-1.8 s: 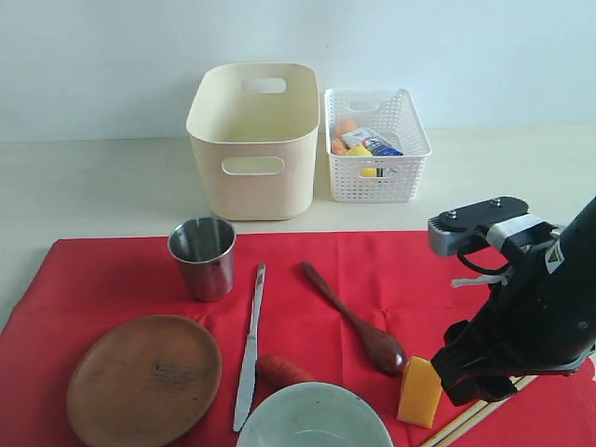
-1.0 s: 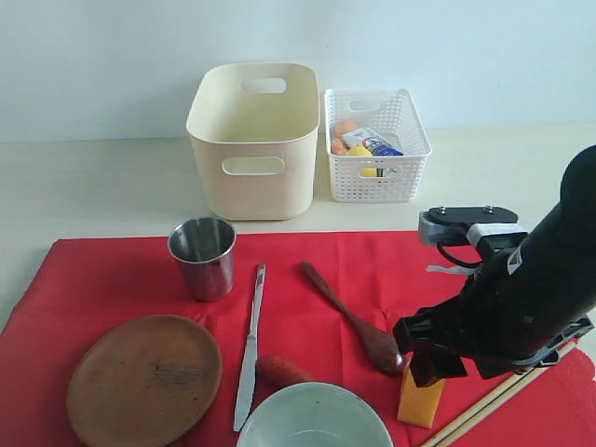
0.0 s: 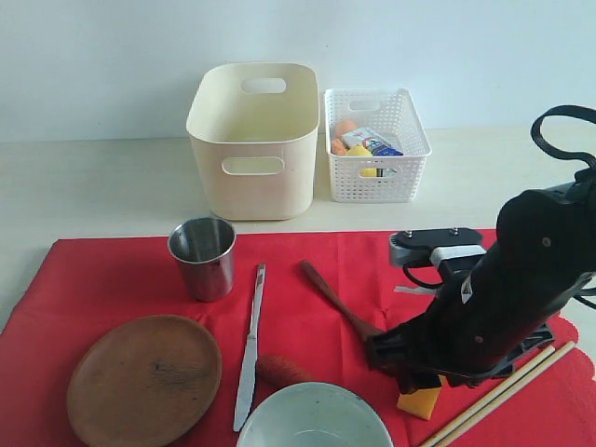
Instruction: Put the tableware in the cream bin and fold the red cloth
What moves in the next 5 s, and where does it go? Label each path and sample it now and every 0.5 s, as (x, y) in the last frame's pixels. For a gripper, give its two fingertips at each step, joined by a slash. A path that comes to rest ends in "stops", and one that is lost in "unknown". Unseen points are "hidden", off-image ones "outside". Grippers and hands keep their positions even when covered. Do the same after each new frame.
yellow cheese wedge: (422, 389) (426, 353) (401, 260) (379, 142) (386, 116) (389, 118) (388, 129) (382, 129) stops
robot's right gripper: (402, 386)/(449, 380) (406, 347)/(453, 336) (385, 252)/(432, 242) (361, 132)/(401, 123) (376, 104)/(410, 100) (377, 107)/(406, 99) (379, 119)/(407, 108) (390, 106)/(433, 95) (388, 107)/(431, 101) (378, 115)/(424, 110) (404, 147)/(453, 138)

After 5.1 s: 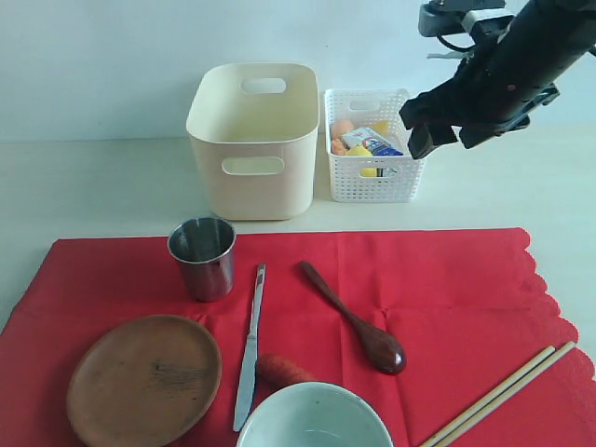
red sausage: (290, 376) (290, 376) (290, 376) (290, 376) (290, 376) (290, 376) (290, 376) (290, 376) (293, 353) (280, 274) (310, 156)
robot's right gripper: (411, 151)/(461, 141) (443, 122)/(500, 108) (432, 140)/(482, 120) (367, 202)/(390, 168) (314, 368)/(305, 309) (272, 357)/(275, 302) (256, 360)/(272, 313) (270, 393)/(292, 344) (283, 385)/(294, 357) (249, 304)/(260, 276) (284, 139)/(305, 123)

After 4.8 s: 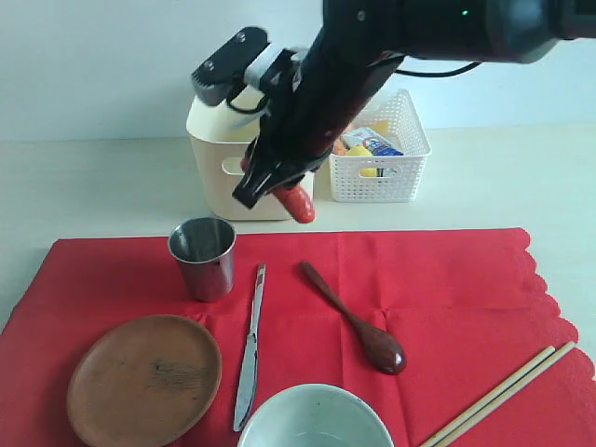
red sausage: (281, 189) (352, 106) (383, 70) (390, 117) (393, 134) (394, 139) (394, 139) (394, 139) hidden hidden hidden
robot's right gripper: (256, 190)/(275, 169) (338, 80)/(360, 67) (373, 63)/(395, 53) (379, 113)/(398, 103) (371, 119)/(406, 101) (377, 114)/(415, 103) (386, 124)/(427, 117) (416, 169)/(458, 155) (337, 187)/(376, 179) (256, 284)/(291, 250) (301, 362)/(316, 304)

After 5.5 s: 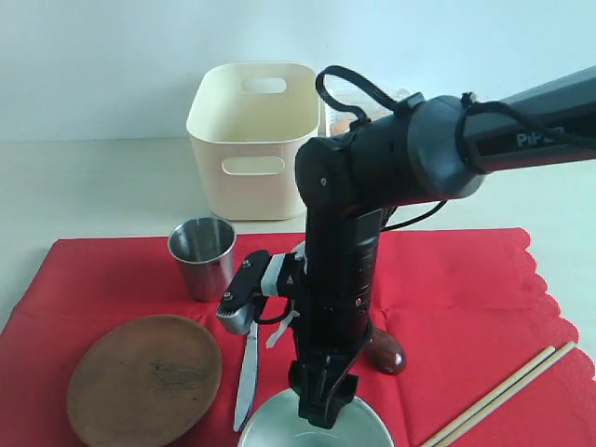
pale green bowl: (316, 431) (315, 420) (251, 276) (228, 108) (247, 75) (261, 110) (269, 134) (269, 150) stops
cream plastic bin: (253, 142) (253, 142) (253, 142) (253, 142) (253, 142) (257, 142) (264, 144) stops
robot's right gripper: (320, 427)/(332, 373) (329, 411)/(330, 406) (280, 287)/(281, 282) (268, 26)/(272, 24) (284, 65)/(287, 64) (287, 111)/(290, 110) (276, 119)/(308, 101) (281, 57)/(321, 39) (313, 69)/(353, 49) (361, 191)/(392, 161) (357, 261)/(386, 233)

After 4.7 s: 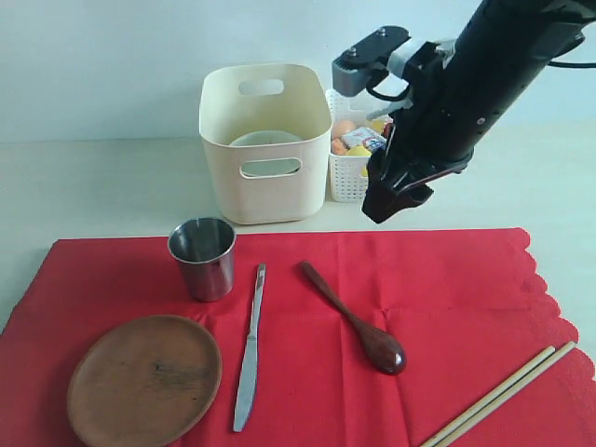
dark wooden spoon: (357, 321) (355, 323) (354, 324) (353, 306) (321, 202) (290, 98) (267, 20) (278, 46) (271, 81) (269, 125) (270, 176)
robot's right gripper: (368, 216)/(398, 185) (339, 294)/(365, 261) (331, 338)/(357, 303) (343, 313)/(349, 305) (308, 236)/(316, 229) (206, 118)/(217, 113) outside (269, 31)/(279, 26) (260, 88)/(268, 84) (255, 120)/(271, 111) (237, 111)/(268, 95)

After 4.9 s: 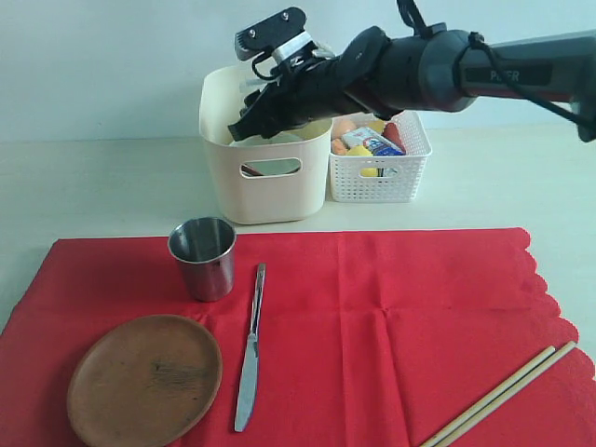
steel cup: (203, 259) (203, 259) (203, 259) (203, 259) (203, 259) (203, 255) (201, 230) (208, 165) (246, 84) (281, 122) (255, 137)
robot's right gripper: (241, 120)/(271, 103) (244, 102)/(277, 88) (238, 130)/(271, 119) (237, 168)/(269, 161) (211, 232)/(245, 215) (203, 251)/(237, 232) (222, 246)/(226, 244) (213, 150)/(218, 148) (269, 60)/(274, 58) (296, 115)/(301, 114) (282, 107)/(314, 98)

